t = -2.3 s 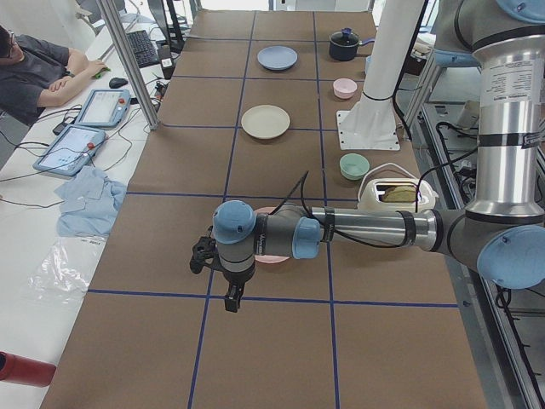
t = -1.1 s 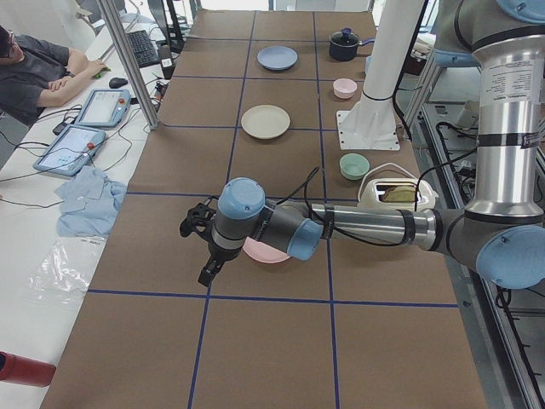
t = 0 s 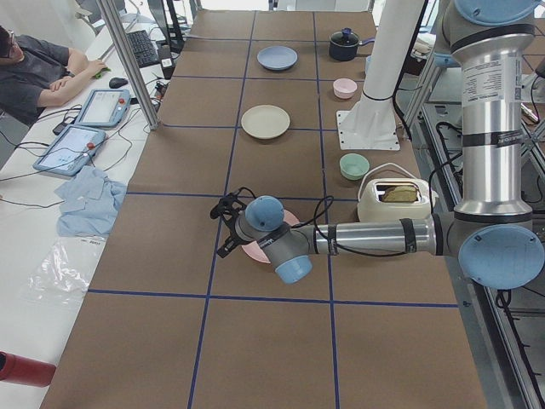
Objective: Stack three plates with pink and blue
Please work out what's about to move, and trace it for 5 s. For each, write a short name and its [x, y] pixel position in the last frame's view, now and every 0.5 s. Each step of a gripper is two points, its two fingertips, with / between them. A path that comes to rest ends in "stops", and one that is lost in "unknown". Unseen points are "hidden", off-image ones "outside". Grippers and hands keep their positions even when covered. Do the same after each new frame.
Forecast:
pink plate: [270, 235] [270, 235] [273, 230] [276, 224] [279, 219] [276, 191] [270, 150] [265, 124] [264, 121] stops
robot's left gripper: [225, 250]/[244, 231] [241, 265]/[255, 245] [251, 266]/[263, 246] [255, 259]/[261, 248] [260, 241]/[261, 240] [258, 213]/[258, 212] [249, 160]/[250, 160] [257, 131]/[257, 130] [262, 128]/[262, 127] [258, 130]/[258, 129] [258, 133]/[258, 132]

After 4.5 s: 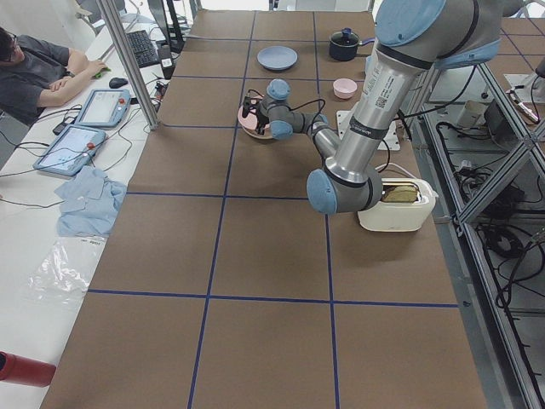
blue plate: [277, 58] [277, 58] [277, 58] [277, 58] [277, 58] [277, 58] [277, 58] [281, 59] [271, 68] [260, 77] [261, 92]
robot's left gripper: [257, 130]/[258, 130] [258, 133]/[258, 132] [258, 136]/[259, 130] [255, 141]/[263, 124] [246, 153]/[258, 137] [243, 156]/[256, 140] stops
robot's right gripper: [276, 11]/[272, 6] [276, 11]/[272, 6] [276, 11]/[272, 7] [275, 13]/[273, 8] [276, 30]/[276, 23] [279, 46]/[279, 41] [281, 51]/[281, 47] [281, 50]/[281, 50] [274, 50]/[274, 50] [261, 62]/[261, 62] [264, 87]/[264, 86]

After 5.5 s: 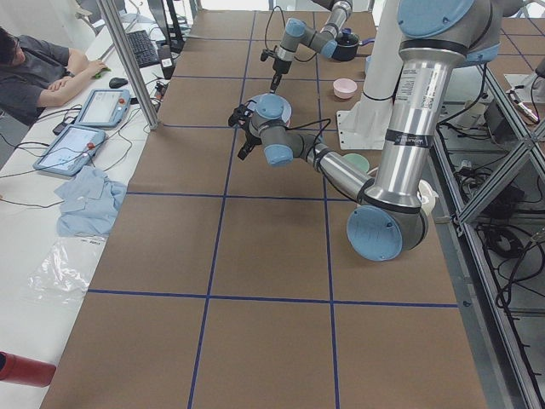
robot's left gripper: [243, 157]/[256, 141] [243, 157]/[256, 141] [243, 159]/[256, 143] [225, 180]/[242, 165] [190, 224]/[215, 210] [201, 271]/[223, 250] [217, 289]/[234, 262] [225, 296]/[240, 267] [229, 297]/[243, 268] stops
robot's right gripper: [271, 98]/[272, 98] [266, 104]/[268, 101] [259, 88]/[264, 80] [251, 59]/[253, 50] [251, 29]/[249, 20] [266, 9]/[264, 2] [283, 7]/[282, 0] stops

